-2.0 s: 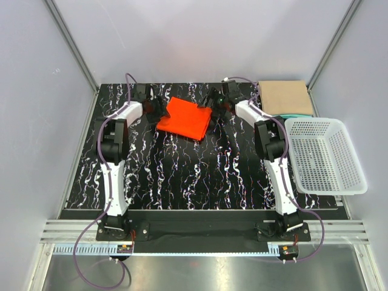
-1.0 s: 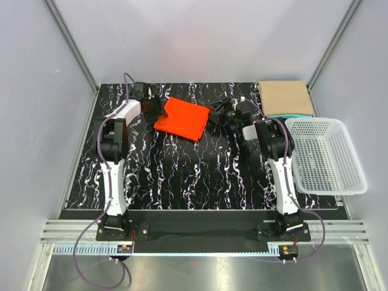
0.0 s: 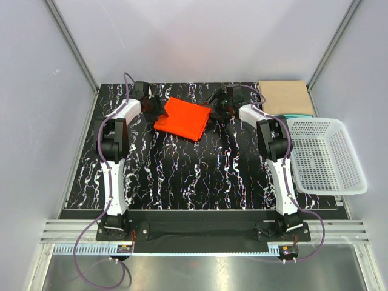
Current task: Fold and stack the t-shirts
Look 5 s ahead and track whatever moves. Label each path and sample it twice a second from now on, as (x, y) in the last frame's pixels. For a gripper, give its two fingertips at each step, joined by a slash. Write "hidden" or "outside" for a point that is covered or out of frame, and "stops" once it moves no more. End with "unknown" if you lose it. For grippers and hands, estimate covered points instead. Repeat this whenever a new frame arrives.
folded orange t-shirt: (183, 119) (183, 119) (184, 122) (189, 127) (198, 129) (207, 126) (211, 126) (221, 117) (236, 110) (252, 107) (266, 101)
robot's left gripper: (158, 120)/(167, 116) (158, 120)/(167, 116) (159, 120)/(168, 115) (158, 135)/(168, 130) (164, 133)/(176, 131) (171, 136)/(182, 133) (171, 128)/(183, 125) (164, 123)/(176, 121) (167, 131)/(179, 129) (172, 131)/(183, 129) (174, 130)/(185, 129)
robot's right gripper: (201, 105)/(209, 116) (198, 106)/(206, 116) (203, 118)/(204, 118) (209, 121)/(209, 121) (218, 116)/(218, 116) (221, 114)/(221, 114) (226, 116)/(226, 116) (233, 102)/(233, 102) (247, 97)/(247, 97) (267, 90)/(267, 90) (278, 85)/(278, 85)

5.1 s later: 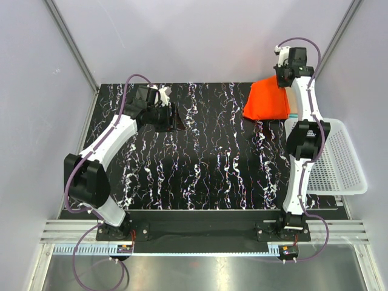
folded orange t-shirt: (267, 100) (276, 94) (280, 92) (282, 92) stops
robot's right gripper: (280, 84)/(280, 84) (287, 78)/(287, 78) (289, 76)/(289, 76) (301, 81)/(301, 81) (300, 77)/(300, 77) (296, 74)/(310, 71) (265, 82)/(275, 77) (263, 99)/(271, 90) (260, 102)/(266, 92) (261, 104)/(266, 94) (266, 97)/(266, 97)

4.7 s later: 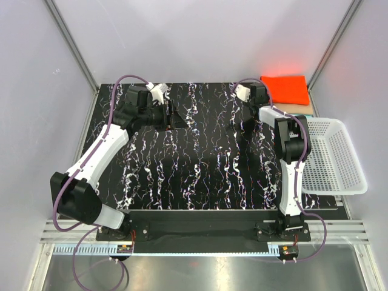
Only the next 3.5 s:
robot's left gripper: (178, 127)/(187, 126) (178, 128)/(187, 126) (178, 128)/(188, 126) (178, 129)/(187, 127) (176, 120)/(186, 119) (149, 119)/(165, 126) (149, 126)/(164, 134) (150, 129)/(165, 137)
robot's right gripper: (262, 103)/(266, 96) (268, 98)/(268, 98) (271, 99)/(271, 99) (260, 119)/(265, 111) (254, 100)/(276, 95) (258, 122)/(278, 126) (260, 128)/(279, 133) (259, 128)/(278, 134)

